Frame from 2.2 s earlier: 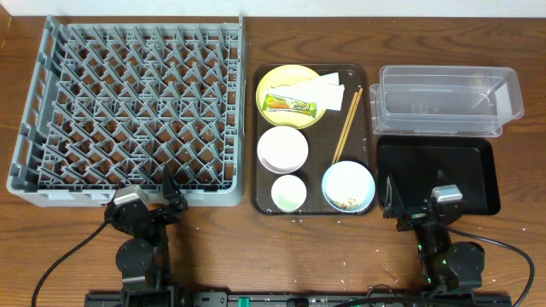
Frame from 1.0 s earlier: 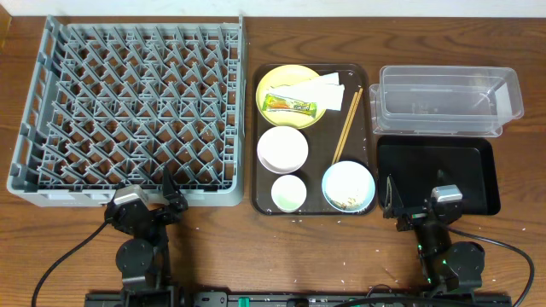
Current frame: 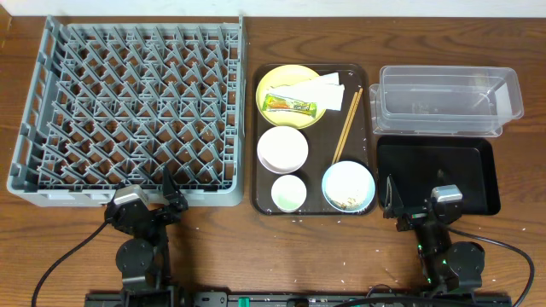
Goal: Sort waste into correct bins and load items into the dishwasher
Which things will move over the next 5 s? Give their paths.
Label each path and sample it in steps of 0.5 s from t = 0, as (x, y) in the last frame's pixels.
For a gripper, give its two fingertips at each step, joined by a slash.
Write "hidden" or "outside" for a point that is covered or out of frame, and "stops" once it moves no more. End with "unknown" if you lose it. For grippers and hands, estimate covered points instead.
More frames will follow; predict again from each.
robot's right gripper: (390, 177)/(436, 172) (390, 177)/(436, 172) (390, 177)/(436, 172) (390, 177)/(436, 172) (404, 167)/(454, 165) (416, 147)/(476, 138) (373, 68)/(420, 45) (308, 61)/(343, 34) (290, 83)/(316, 54) (292, 105)/(307, 82) (299, 100)/(299, 100)

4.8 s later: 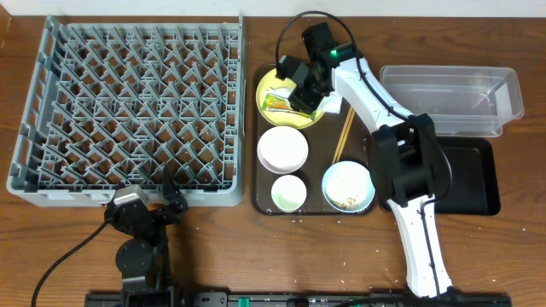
green and orange snack wrapper: (288, 106) (286, 91) (381, 29) (453, 70) (451, 78) (448, 83) (446, 90) stops
white paper napkin: (309, 96) (308, 92) (401, 43) (447, 88) (440, 95) (436, 98) (435, 106) stops
light blue bowl: (348, 186) (348, 186) (348, 186) (348, 186) (348, 186) (348, 186) (348, 186) (348, 186) (348, 186) (353, 183) (351, 162)
rice and food scraps: (347, 189) (347, 189) (347, 189) (347, 189) (347, 189) (347, 189) (347, 189) (347, 189) (347, 189) (352, 186) (350, 165)
robot's right gripper: (295, 106)/(304, 91) (298, 91)/(298, 91) (403, 18)/(403, 18) (471, 75)/(471, 75) (461, 89)/(461, 89) (462, 53)/(476, 87) (404, 56)/(430, 72) (317, 140)/(339, 140) (317, 176)/(332, 176) (329, 185)/(329, 185) (322, 167)/(322, 167)

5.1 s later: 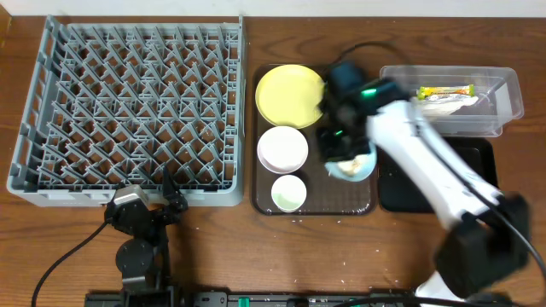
light blue bowl: (351, 157) (396, 141) (411, 156) (426, 157) (437, 148) (440, 148) (431, 145) (399, 156) (363, 169) (358, 179) (354, 181)
rice and food scraps: (350, 160) (396, 145) hidden (427, 190) (424, 188) stops
robot's right gripper: (330, 155)/(330, 155) (385, 140)/(385, 140) (410, 153)/(410, 153) (426, 151)/(426, 151) (443, 142)/(443, 142) (448, 139)/(448, 139) (446, 137)/(446, 137) (369, 133)/(369, 133) (338, 169)/(338, 169) (335, 183)/(335, 183) (322, 176)/(334, 174)

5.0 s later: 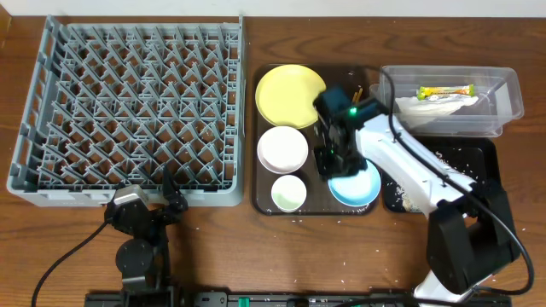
white cup: (288, 193) (288, 193) (290, 192) (285, 167) (281, 92) (265, 91) (247, 110) (241, 116) (233, 115) (218, 116) (212, 135)
robot's left gripper: (125, 186)/(164, 172) (122, 191)/(162, 175) (145, 151)/(185, 140) (177, 136)/(211, 127) (199, 150)/(212, 119) (224, 140)/(231, 109) (232, 129)/(236, 101) (234, 125)/(236, 106) (234, 124)/(236, 106) (209, 123)/(216, 102) (164, 155)/(184, 134)
robot's right gripper: (322, 176)/(334, 174) (294, 171)/(314, 166) (298, 188)/(309, 184) (300, 177)/(300, 177) (296, 76)/(296, 76) (274, 87)/(274, 87) (249, 113)/(249, 113) (243, 119)/(243, 119) (243, 115)/(244, 116) (301, 85)/(316, 93) (315, 94)/(349, 90)

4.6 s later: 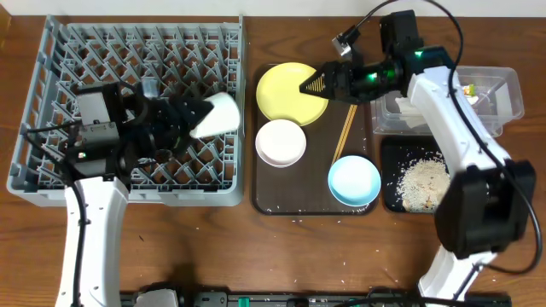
light blue bowl: (354, 181) (354, 181) (354, 181) (354, 181) (354, 181) (354, 181) (354, 181) (353, 180) (351, 175) (314, 159) (252, 135)
white cup: (215, 116) (212, 140) (209, 163) (211, 172) (216, 174) (216, 174) (216, 174) hidden hidden hidden hidden
robot's left gripper: (199, 130)/(208, 109) (167, 163)/(190, 144) (187, 167)/(212, 155) (183, 172)/(220, 157) (200, 144)/(241, 132) (283, 151)/(324, 151) (316, 176)/(349, 179) (325, 181)/(343, 182) (331, 180)/(332, 180) (317, 147)/(318, 147) (180, 106)/(181, 105)
robot's right gripper: (301, 89)/(322, 94) (318, 95)/(353, 91) (321, 97)/(357, 94) (322, 99)/(358, 95) (329, 96)/(366, 93) (419, 63)/(464, 77) stops

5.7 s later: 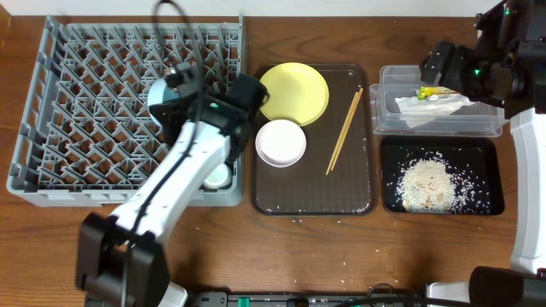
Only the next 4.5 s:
light blue bowl: (165, 102) (185, 105) (204, 109) hidden hidden (214, 129) stops
pale pink bowl: (281, 142) (281, 142) (281, 142) (281, 142) (281, 142) (281, 142) (281, 142) (297, 147) stops
robot's left gripper: (152, 108)/(153, 107) (172, 105)/(173, 105) (184, 113)/(192, 112) (185, 137)/(201, 138) (212, 130)/(246, 123) (263, 134)/(287, 131) (280, 145)/(298, 143) (305, 148)/(323, 147) (291, 149)/(313, 149) (275, 140)/(302, 138)

